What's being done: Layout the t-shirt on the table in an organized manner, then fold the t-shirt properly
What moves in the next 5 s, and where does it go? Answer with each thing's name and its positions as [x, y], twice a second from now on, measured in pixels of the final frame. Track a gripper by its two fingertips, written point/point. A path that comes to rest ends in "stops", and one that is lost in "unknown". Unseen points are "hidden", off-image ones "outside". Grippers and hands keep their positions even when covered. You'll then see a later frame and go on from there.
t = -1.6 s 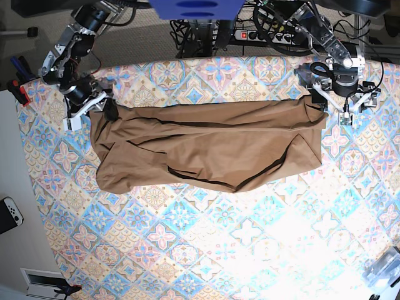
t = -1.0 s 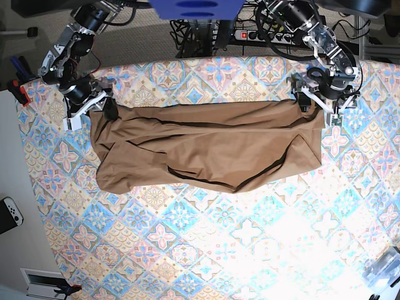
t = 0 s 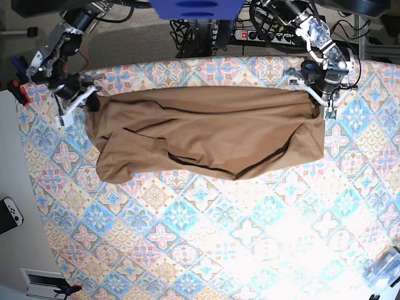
brown t-shirt: [205, 130] [204, 127] [204, 124] [199, 123] stops
robot's left gripper: [322, 105]/[320, 105] [326, 99]/[320, 98] [349, 95]/[324, 95] [349, 95]/[324, 94] [351, 98]/[325, 97] [355, 121]/[329, 122] [355, 120]/[328, 121] [355, 120]/[329, 120] stops
robot's right gripper: [95, 98]/[95, 98] [92, 97]/[90, 96] [91, 98]/[79, 97] [78, 99]/[65, 99] [81, 107]/[67, 108] [86, 161]/[71, 164] [108, 150]/[94, 152] [108, 144]/[96, 145] [109, 142]/[97, 143] [108, 137]/[95, 138] [102, 134]/[102, 134]

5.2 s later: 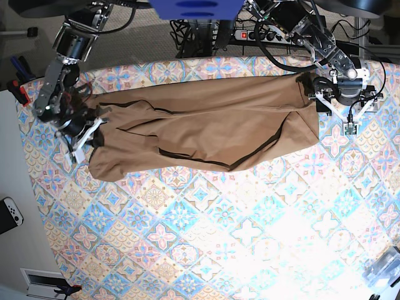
robot's left gripper: [354, 117]/[328, 117] [354, 118]/[328, 118] [354, 114]/[328, 114] [354, 113]/[328, 113] [354, 114]/[328, 114] [354, 123]/[328, 124] [316, 153]/[290, 147] [298, 155]/[275, 144] [304, 151]/[281, 139] [295, 141]/[277, 132] [291, 140]/[290, 140]
robot's right gripper: [99, 135]/[99, 135] [105, 149]/[105, 149] [112, 133]/[106, 135] [115, 139]/[114, 140] [101, 162]/[101, 162] [93, 165]/[92, 165] [93, 161]/[93, 161] [93, 161]/[93, 161] [98, 161]/[97, 161] [95, 165]/[95, 165] [95, 160]/[95, 160]

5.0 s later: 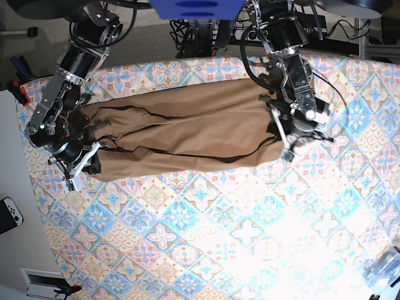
brown t-shirt: [195, 127] [196, 127] [194, 129] [193, 131] [192, 132] [191, 132] [188, 138] [189, 138] [192, 136] [194, 132] [195, 128]
robot's left gripper: [291, 140]/[290, 140] [309, 169]/[309, 168] [317, 164]/[317, 164] [321, 164]/[303, 157] [296, 157]/[281, 146] [296, 160]/[295, 160] [296, 170]/[296, 170] [305, 172]/[304, 172] [307, 156]/[307, 155] [317, 157]/[316, 156] [314, 132]/[313, 132]
robot's right gripper: [95, 160]/[95, 160] [96, 163]/[96, 163] [104, 190]/[104, 190] [113, 187]/[113, 187] [113, 186]/[113, 186] [113, 186]/[113, 186] [111, 193]/[111, 193] [113, 208]/[113, 208] [111, 186]/[111, 186] [95, 167]/[95, 167] [91, 152]/[91, 152]

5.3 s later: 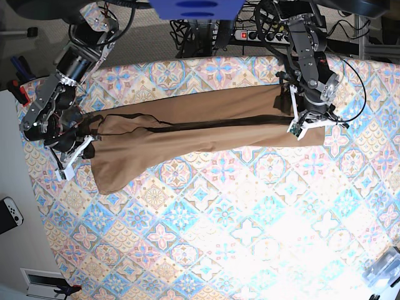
brown t-shirt: [196, 127] [193, 126] [193, 124] [196, 124] [200, 124] [204, 123] [204, 123] [204, 123] [204, 123] [203, 123] [206, 121]
robot's left gripper: [313, 127]/[313, 127] [316, 133]/[316, 132] [316, 119]/[315, 118] [315, 112]/[304, 104] [324, 122]/[305, 116] [317, 102]/[298, 95] [259, 105]/[240, 95] [313, 118]/[294, 115] [342, 107]/[326, 109] [314, 109]/[296, 107] [310, 104]/[308, 104]
robot's right gripper: [90, 144]/[90, 144] [79, 140]/[79, 140] [78, 142]/[78, 142] [84, 132]/[73, 132] [87, 131]/[69, 132] [87, 131]/[69, 132] [88, 131]/[70, 132] [89, 125]/[71, 126] [90, 124]/[71, 125] [91, 117]/[72, 118] [91, 117]/[72, 118]

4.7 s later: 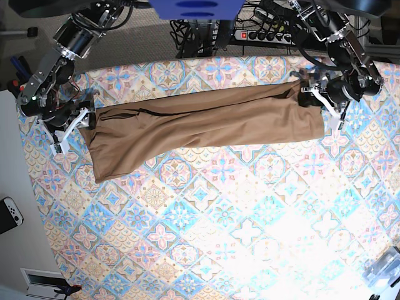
brown t-shirt: [202, 123] [209, 120] [188, 124] [180, 127] [172, 129] [169, 130] [168, 129] [168, 129] [168, 129] [169, 129] [160, 131]
robot's left gripper: [310, 107]/[299, 105] [316, 101]/[314, 100] [268, 118]/[266, 117] [211, 130]/[209, 128] [194, 128]/[187, 123] [174, 133]/[156, 113] [233, 123]/[233, 123] [234, 115]/[233, 114] [235, 114]/[234, 114] [240, 116]/[240, 116] [238, 116]/[238, 116]
robot's right gripper: [90, 117]/[72, 118] [91, 117]/[72, 118] [90, 117]/[72, 118] [90, 116]/[72, 118] [90, 116]/[72, 117] [90, 117]/[71, 118] [80, 130]/[60, 132] [93, 129]/[75, 129] [117, 130]/[104, 126] [125, 127]/[121, 126] [100, 133]/[98, 133]

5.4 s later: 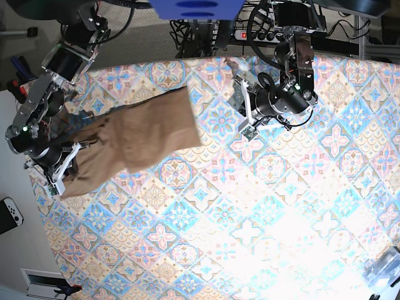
brown t-shirt: [127, 140] [142, 134] [141, 134] [144, 134] [155, 133] [161, 131] [164, 130] stops
robot's left gripper: [238, 116]/[237, 116] [238, 115]/[237, 115] [228, 110]/[228, 110] [217, 117]/[216, 116] [198, 123]/[198, 123] [195, 123]/[195, 123] [210, 124]/[210, 123] [248, 134]/[248, 134] [222, 151]/[221, 150] [184, 150]/[184, 150] [174, 129]/[173, 129]
robot's right gripper: [73, 159]/[71, 159] [107, 142]/[105, 143] [106, 145]/[104, 146] [119, 149]/[116, 151] [132, 139]/[130, 140] [157, 130]/[155, 132] [177, 109]/[168, 121] [176, 118]/[176, 118] [171, 119]/[171, 119] [137, 147]/[137, 147] [143, 140]/[143, 140]

